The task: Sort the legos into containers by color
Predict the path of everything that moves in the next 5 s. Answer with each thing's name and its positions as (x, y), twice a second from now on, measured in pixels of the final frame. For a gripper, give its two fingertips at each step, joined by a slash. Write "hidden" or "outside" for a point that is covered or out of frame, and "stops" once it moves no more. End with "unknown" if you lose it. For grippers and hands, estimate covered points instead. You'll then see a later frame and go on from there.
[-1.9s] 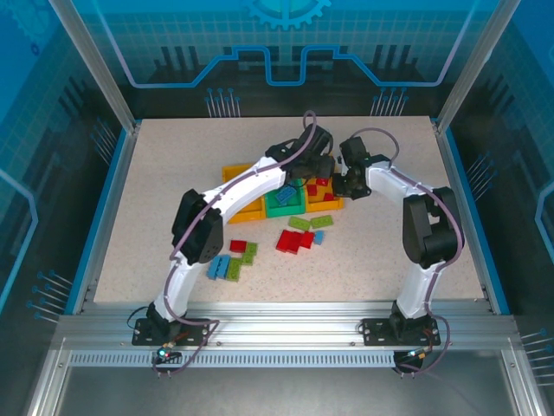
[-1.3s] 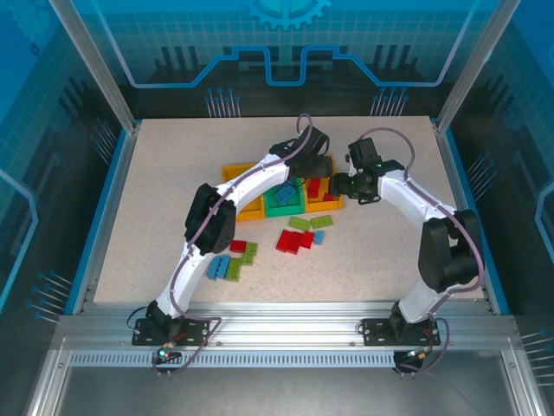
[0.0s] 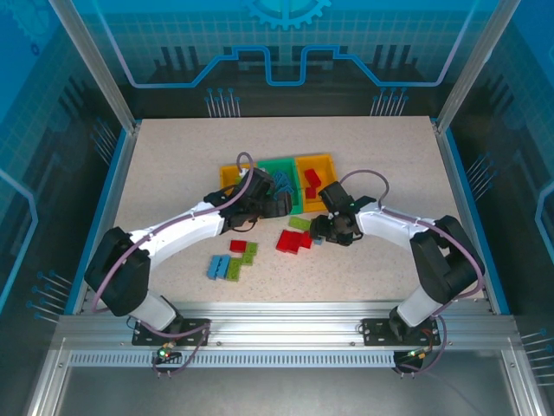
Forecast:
small blue brick: (319, 237) hidden hidden hidden hidden hidden (277, 182) stops
robot's left gripper: (255, 206)/(284, 202) (253, 207)/(282, 204) (251, 209)/(281, 205) (242, 218)/(272, 214) (231, 228)/(261, 224) (204, 253)/(235, 245) (194, 269)/(220, 258) (192, 274)/(217, 262) (197, 272)/(221, 262) (202, 270)/(219, 261) (201, 271)/(217, 262)
robot's right gripper: (315, 235)/(333, 239) (321, 239)/(332, 241) (326, 241)/(332, 242) (303, 203)/(309, 203) (274, 176)/(279, 176) (267, 180)/(283, 179) (264, 178)/(283, 177) (264, 179)/(283, 178) (265, 180)/(284, 179) (266, 183)/(286, 182) (267, 184)/(287, 183)

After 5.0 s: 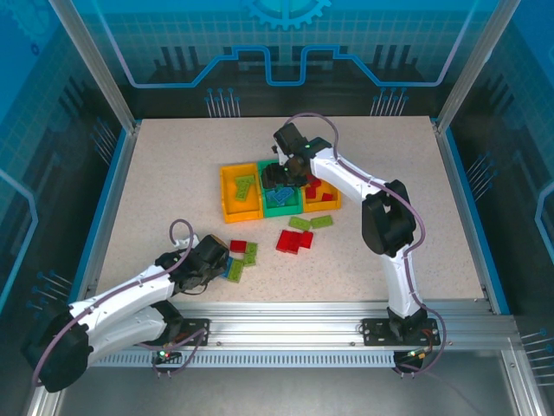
long blue brick: hidden hidden hidden hidden (282, 178) (285, 197) stops
long red brick: (306, 240) (306, 240) (306, 240) (306, 240) (306, 240) (306, 240) (313, 240) (317, 199) (318, 173) (312, 179) (308, 184)
robot's left gripper: (201, 271)/(217, 262) (202, 273)/(216, 265) (205, 268)/(212, 265) (231, 211)/(239, 209) (274, 169)/(281, 168) (271, 171)/(285, 170) (260, 175)/(282, 174) (261, 200)/(285, 202) (255, 227)/(280, 229) (225, 244)/(252, 242) (211, 253)/(232, 247)
robot's right gripper: (267, 185)/(287, 183) (268, 185)/(288, 184) (272, 186)/(291, 185) (292, 194)/(313, 191) (308, 224)/(329, 223) (303, 233)/(321, 235) (308, 236)/(317, 237) (316, 195)/(325, 196) (314, 173)/(322, 173) (306, 172)/(324, 172) (303, 172)/(323, 172)

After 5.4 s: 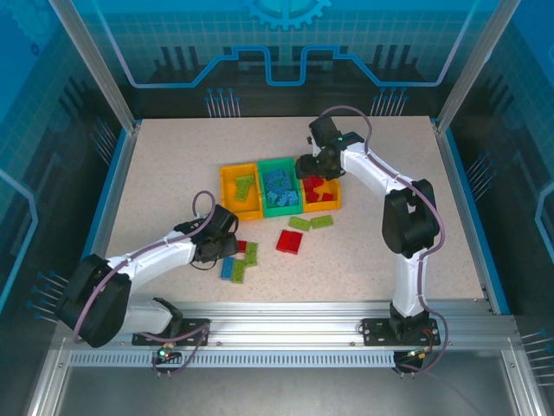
robot's left gripper: (213, 251)/(230, 246) (221, 248)/(231, 245) (225, 247)/(225, 247) (217, 246)/(233, 241) (217, 254)/(243, 240) (223, 254)/(246, 236) (230, 252)/(251, 232) (234, 253)/(249, 237) (234, 252)/(245, 240) (233, 251)/(241, 244) (233, 249)/(243, 240)
robot's right gripper: (302, 174)/(322, 173) (302, 175)/(322, 174) (303, 175)/(323, 174) (303, 175)/(323, 174) (303, 175)/(323, 174) (303, 180)/(324, 179) (310, 179)/(330, 179) (319, 179)/(339, 180) (324, 175)/(344, 177) (335, 173)/(354, 175) (334, 176)/(350, 177)

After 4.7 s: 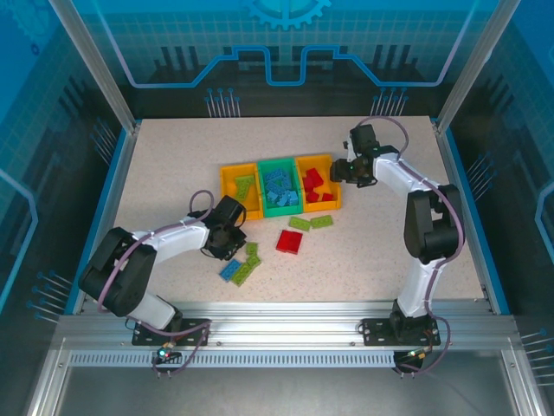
yellow bin: (241, 192) (241, 192) (241, 192) (241, 192) (241, 192) (240, 192) (235, 192) (230, 192) (229, 192) (227, 192) (222, 191)
green bin: (280, 187) (280, 187) (280, 187) (280, 187) (280, 187) (279, 187) (274, 188) (269, 188) (268, 188) (266, 188) (261, 189)
yellow bin: (319, 183) (319, 183) (319, 183) (319, 183) (319, 183) (317, 183) (312, 184) (307, 185) (306, 185) (305, 186) (300, 186)
long red brick: (314, 178) (314, 178) (314, 178) (314, 178) (314, 178) (313, 178) (309, 179) (305, 179) (304, 179) stops
small blue brick: (276, 185) (276, 185) (276, 185) (276, 185) (276, 185) (276, 185) hidden hidden hidden (265, 186) hidden
long blue brick: (284, 198) (284, 198) (284, 198) (284, 198) (284, 198) (282, 199) (278, 199) (274, 200) (271, 200) (270, 200) (266, 200)
long red brick: (308, 184) (308, 184) (308, 184) (308, 184) (308, 184) (306, 184) (302, 185) (298, 186) (297, 186) (295, 187) (291, 187)
long red brick: hidden hidden hidden (226, 240) (226, 240) hidden hidden hidden hidden (308, 182) (301, 185)
robot's left gripper: (234, 251)/(239, 245) (226, 246)/(242, 231) (219, 250)/(237, 231) (218, 248)/(234, 230) (218, 249)/(231, 235) (219, 248)/(227, 240) (227, 241)/(234, 234) (260, 200)/(268, 195) (302, 173)/(310, 170) (296, 179)/(322, 170) (267, 183)/(295, 175)
robot's right gripper: (335, 176)/(351, 177) (334, 176)/(350, 177) (334, 177)/(351, 178) (334, 178)/(351, 179) (334, 179)/(351, 180) (334, 182)/(345, 182) (332, 183)/(340, 183) (323, 185)/(330, 185) (323, 185)/(343, 187) (318, 221)/(337, 223) (299, 240)/(314, 241)

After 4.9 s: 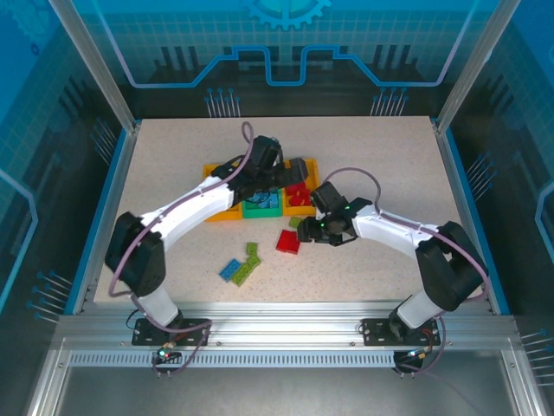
small green brick: (252, 249) (252, 249) (252, 249) (252, 249) (252, 250) (247, 253) (241, 256) stops
long red brick: (294, 243) (294, 242) (297, 242) (300, 221) (303, 196) stops
long red brick: (284, 241) (284, 241) (278, 241) (277, 241) (277, 241) (279, 241) (282, 242) (283, 240) (290, 187) (294, 174) (295, 174)
robot's left gripper: (274, 180)/(302, 172) (245, 207)/(274, 200) (240, 216)/(268, 210) (245, 229)/(274, 223) (262, 236)/(290, 230) (267, 241)/(291, 235) (273, 240)/(289, 237) (278, 237)/(286, 236) (288, 187)/(296, 185) (291, 169)/(299, 168) (281, 172)/(307, 167)
robot's right gripper: (302, 236)/(317, 237) (297, 240)/(304, 240) (302, 238)/(302, 238) (309, 223)/(309, 223) (309, 179)/(309, 179) (302, 181)/(312, 181) (309, 169)/(326, 169) (319, 175)/(337, 176) (325, 208)/(345, 208) (314, 226)/(337, 222) (313, 229)/(337, 223)

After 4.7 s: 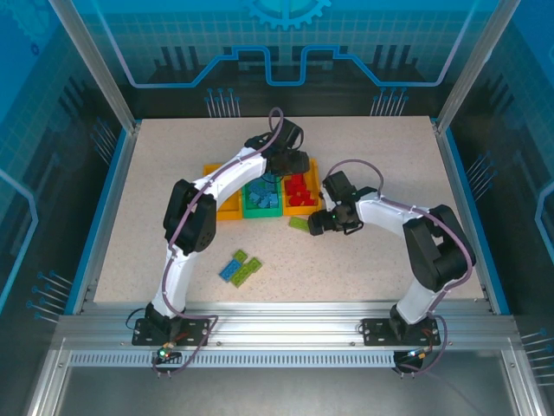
long green brick: hidden hidden hidden hidden hidden (227, 191) (229, 196) (231, 204) stops
robot's left gripper: (287, 170)/(303, 167) (274, 169)/(303, 164) (256, 182)/(285, 177) (242, 197)/(271, 192) (193, 221)/(221, 207) (188, 234)/(215, 220) (190, 246)/(217, 233) (190, 252)/(217, 236) (191, 262)/(217, 245) (188, 267)/(214, 250) (188, 268)/(214, 251)
robot's right gripper: (315, 228)/(338, 224) (312, 228)/(336, 222) (317, 225)/(335, 220) (320, 224)/(337, 219) (269, 195)/(284, 189) (226, 188)/(240, 184) (218, 194)/(239, 187) (238, 212)/(257, 204) (248, 255)/(259, 247) (246, 260)/(255, 254) (248, 262)/(263, 251)

